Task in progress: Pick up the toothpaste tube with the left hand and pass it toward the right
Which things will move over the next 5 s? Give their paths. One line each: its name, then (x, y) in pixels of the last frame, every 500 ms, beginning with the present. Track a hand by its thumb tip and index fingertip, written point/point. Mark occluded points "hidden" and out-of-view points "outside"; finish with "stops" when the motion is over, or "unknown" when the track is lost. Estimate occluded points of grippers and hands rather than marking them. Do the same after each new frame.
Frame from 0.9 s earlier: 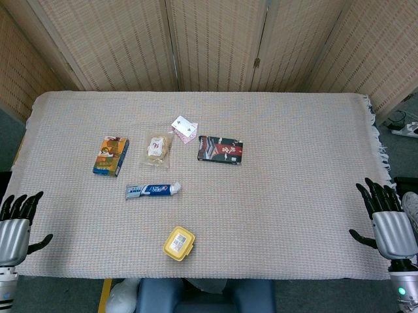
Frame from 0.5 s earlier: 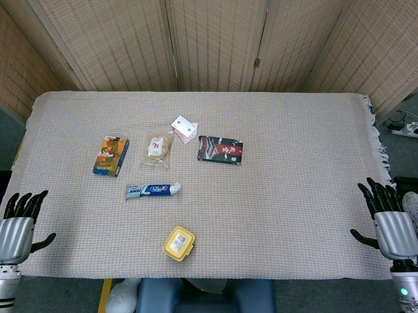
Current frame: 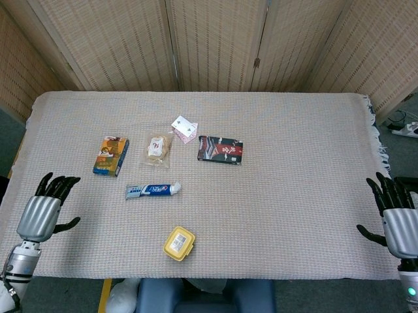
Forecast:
blue and white toothpaste tube: (153, 190) (153, 190) (153, 190) (152, 190) (152, 190) (151, 189) (152, 185) (160, 184) (181, 194) (193, 198) (192, 197)
left robot hand: (79, 218)/(80, 179) (121, 198)/(130, 170) (140, 199)/(148, 174) (144, 196)/(150, 175) (144, 195)/(149, 179) (143, 194)/(146, 181) (144, 192)/(146, 182) (151, 190)/(155, 182) (170, 199)/(175, 189) (181, 203)/(187, 194) (181, 202)/(187, 193)
right robot hand: (357, 226)/(367, 179) (360, 224)/(370, 177) (359, 225)/(369, 177) (360, 225)/(370, 178) (361, 226)/(372, 179) (360, 226)/(370, 179) (359, 226)/(369, 178) (332, 224)/(332, 178) (272, 219)/(255, 185) (239, 220)/(220, 194) (235, 220)/(216, 194)

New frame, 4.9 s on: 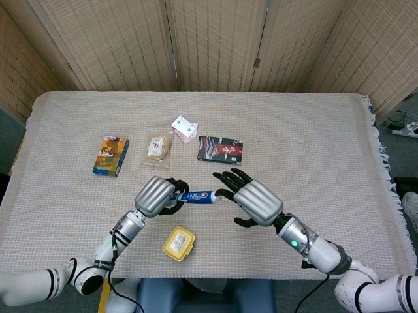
blue and white toothpaste tube: (193, 198) (191, 196) (190, 194) (194, 195) (197, 195) (198, 193) (197, 192) (194, 190) (178, 185) (159, 185) (151, 186)
left robot hand: (182, 202)/(187, 193) (179, 201)/(185, 192) (179, 200)/(184, 191) (183, 202)/(188, 192) (187, 201)/(192, 191) (189, 200)/(193, 190) (187, 198)/(192, 188) (185, 196)/(189, 186) (168, 193)/(172, 181) (149, 193)/(154, 177) (142, 197)/(149, 173)
right robot hand: (234, 220)/(216, 194) (235, 219)/(217, 194) (234, 220)/(217, 190) (223, 225)/(206, 177) (207, 223)/(192, 172) (200, 220)/(188, 168) (195, 219)/(185, 165) (197, 215)/(189, 160) (219, 207)/(213, 152) (247, 206)/(242, 154) (263, 207)/(259, 157)

